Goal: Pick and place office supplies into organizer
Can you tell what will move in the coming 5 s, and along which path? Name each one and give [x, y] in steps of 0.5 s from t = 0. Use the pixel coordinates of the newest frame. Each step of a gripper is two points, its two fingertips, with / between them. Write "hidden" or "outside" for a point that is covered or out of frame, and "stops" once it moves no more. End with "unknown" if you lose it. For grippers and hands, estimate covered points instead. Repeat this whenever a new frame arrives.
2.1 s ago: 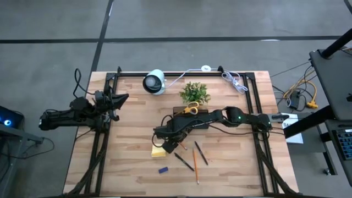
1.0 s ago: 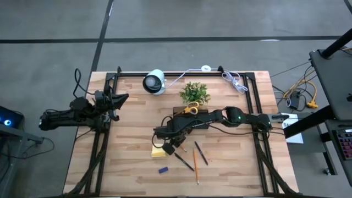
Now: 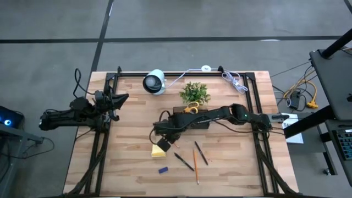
orange pencil: [168, 136] [166, 125] [164, 114] [165, 101] [168, 94] [170, 96] [173, 99] [174, 101] [173, 103] [174, 105] [175, 105]
robot's right gripper: [170, 140]/[170, 140] [166, 126]/[166, 126] [166, 117]/[166, 117] [167, 106]/[167, 106] [172, 98]/[172, 98] [172, 102]/[172, 102] [175, 102]/[175, 102] [174, 103]/[174, 103] [173, 106]/[173, 106] [174, 107]/[174, 107] [176, 108]/[177, 108]

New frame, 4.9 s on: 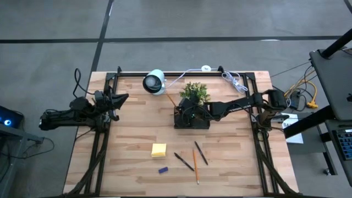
robot's right gripper: [176, 108]/[177, 108] [177, 108]/[177, 108] [178, 109]/[178, 109] [177, 108]/[177, 108] [177, 108]/[179, 106] [176, 108]/[178, 105] [172, 106]/[174, 104] [175, 111]/[176, 109] [184, 130]/[187, 128] [197, 143]/[202, 141] [196, 151]/[201, 149]

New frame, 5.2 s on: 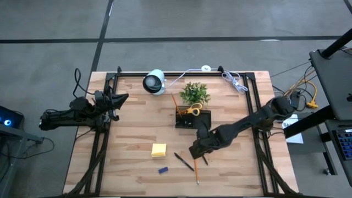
black pen: [201, 153] [201, 153] [201, 153] [201, 153] [201, 153] [202, 152] [198, 149] [190, 145] [183, 140] [177, 130] [174, 117]
robot's right gripper: [198, 152]/[203, 150] [196, 154]/[202, 150] [197, 154]/[201, 150] [197, 153]/[202, 150] [198, 154]/[202, 151] [202, 152]/[202, 151] [202, 152]/[202, 152] [197, 152]/[197, 151] [180, 143]/[180, 143] [176, 128]/[176, 128] [172, 116]/[172, 115]

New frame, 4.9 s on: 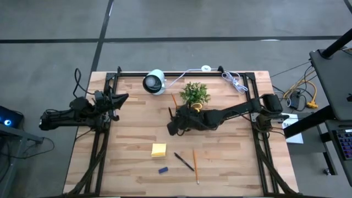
black pen: [173, 120] [176, 106] [178, 105] [180, 104] [180, 106] [181, 107] [181, 108] [181, 109] stops
robot's right gripper: [171, 119]/[172, 118] [174, 104]/[175, 104] [176, 100]/[176, 100] [178, 100]/[178, 100] [178, 102]/[178, 102] [180, 105]/[180, 105] [180, 106]/[180, 106] [179, 107]/[180, 106] [179, 108]/[180, 106] [177, 106]/[179, 105] [179, 102]/[180, 100]

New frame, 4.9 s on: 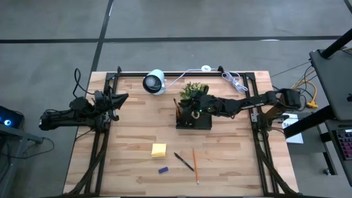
robot's right gripper: [178, 103]/[180, 101] [180, 106]/[182, 104] [183, 128]/[184, 125] [189, 136]/[191, 136] [185, 160]/[191, 158] [190, 161]/[196, 160] [191, 162]/[197, 161] [193, 161]/[199, 160] [194, 161]/[197, 161] stops

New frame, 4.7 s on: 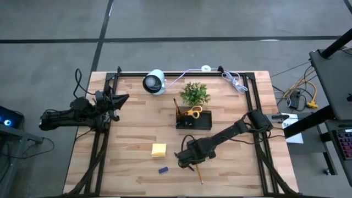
orange pencil: [197, 166] [192, 166] [185, 157] [181, 141] [180, 123] [180, 107] [181, 102] [182, 101] [182, 104] [181, 106] [180, 107]
robot's right gripper: [196, 162]/[196, 162] [193, 163]/[193, 163] [183, 156]/[183, 156] [177, 132]/[177, 132] [177, 114]/[177, 114] [180, 101]/[180, 101] [182, 93]/[183, 93] [182, 95]/[182, 95] [181, 99]/[181, 99] [182, 101]/[182, 101] [179, 103]/[179, 103]

